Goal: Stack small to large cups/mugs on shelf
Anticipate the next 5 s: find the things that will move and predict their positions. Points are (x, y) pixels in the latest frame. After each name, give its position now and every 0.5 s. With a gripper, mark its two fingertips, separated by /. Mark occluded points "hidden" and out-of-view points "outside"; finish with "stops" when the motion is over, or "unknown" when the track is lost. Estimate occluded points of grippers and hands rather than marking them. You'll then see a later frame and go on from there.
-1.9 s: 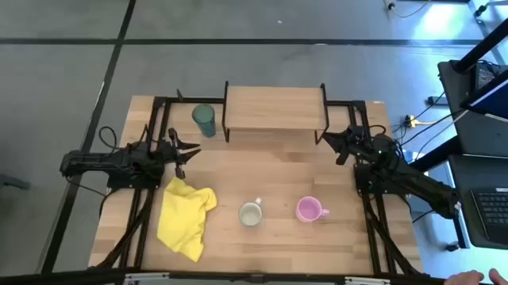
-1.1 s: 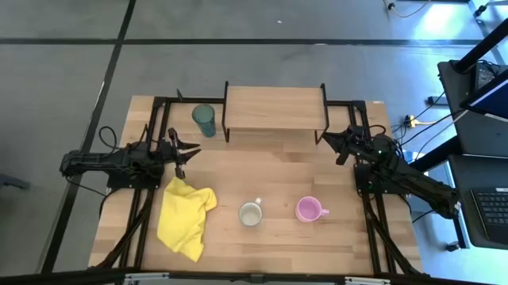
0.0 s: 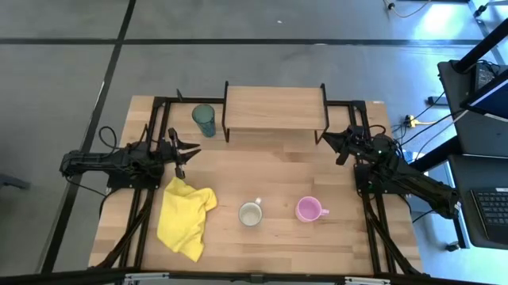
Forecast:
robot's left gripper: (201, 146)/(201, 150) (201, 146)/(201, 150) (201, 146)/(201, 150) (200, 146)/(200, 149) (196, 144)/(194, 145) (196, 135)/(196, 139) (205, 121)/(205, 124) (201, 116)/(201, 119) (201, 127)/(200, 130) (204, 127)/(204, 130) (204, 123)/(203, 127)

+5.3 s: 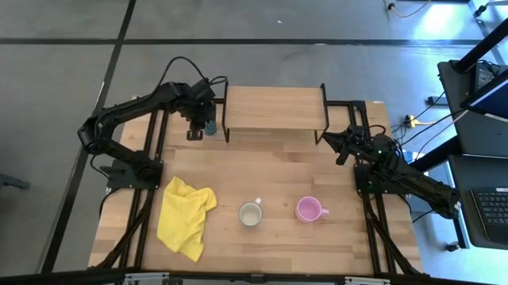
teal translucent cup: (206, 120) (206, 120) (206, 120) (207, 120) (211, 119) (215, 118) (219, 117) (231, 104) (242, 92) stops
robot's left gripper: (206, 121)/(205, 126) (205, 121)/(205, 126) (206, 117)/(206, 123) (209, 119)/(209, 124) (206, 121)/(206, 121) (208, 114)/(208, 114) (226, 114)/(226, 114) (237, 101)/(237, 101) stops

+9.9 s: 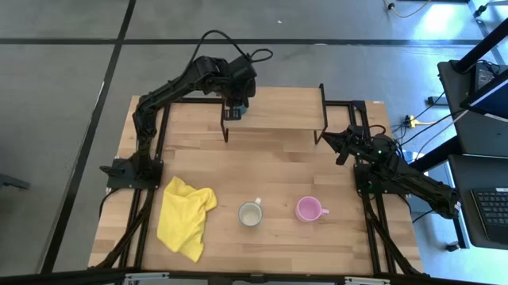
robot's left gripper: (241, 96)/(241, 100) (240, 96)/(240, 100) (235, 90)/(235, 94) (229, 99)/(229, 103) (237, 136)/(237, 139) (226, 172)/(227, 175) (223, 184)/(224, 187) (230, 194)/(231, 197) (236, 205)/(238, 209) (241, 201)/(244, 202) (240, 205)/(243, 207)
robot's right gripper: (323, 136)/(323, 134) (323, 136)/(323, 134) (323, 136)/(323, 133) (322, 136)/(323, 134) (322, 136)/(323, 134) (324, 133)/(324, 133) (344, 144)/(341, 141) (335, 140)/(334, 137) (339, 137)/(339, 134) (340, 141)/(339, 138) (340, 141)/(340, 138)

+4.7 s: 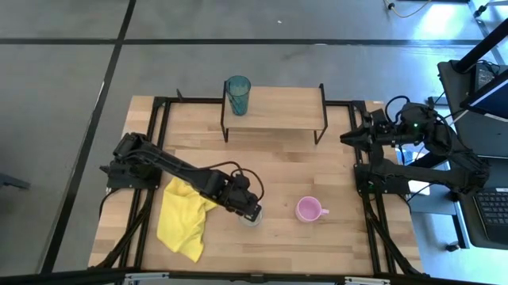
robot's left gripper: (242, 206)/(245, 208) (239, 205)/(242, 207) (243, 205)/(246, 207) (270, 190)/(272, 193) (278, 187)/(280, 191) (238, 199)/(242, 202) (237, 206)/(240, 209) (236, 207)/(242, 211) (239, 209)/(245, 212) (241, 207)/(246, 210) (236, 207)/(241, 210)

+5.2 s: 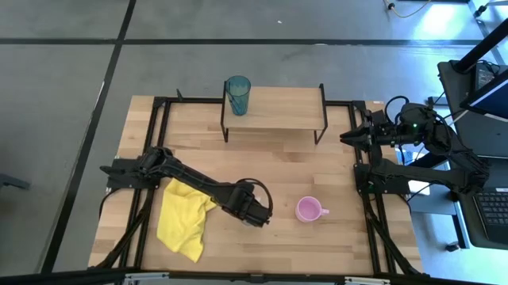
robot's left gripper: (238, 207)/(241, 209) (242, 206)/(242, 206) (251, 202)/(251, 203) (255, 201)/(254, 202) (257, 198)/(255, 201) (246, 202)/(247, 206) (235, 208)/(238, 210) (234, 211)/(238, 211) (238, 215)/(243, 215) (241, 216)/(245, 215) (236, 210)/(240, 210)

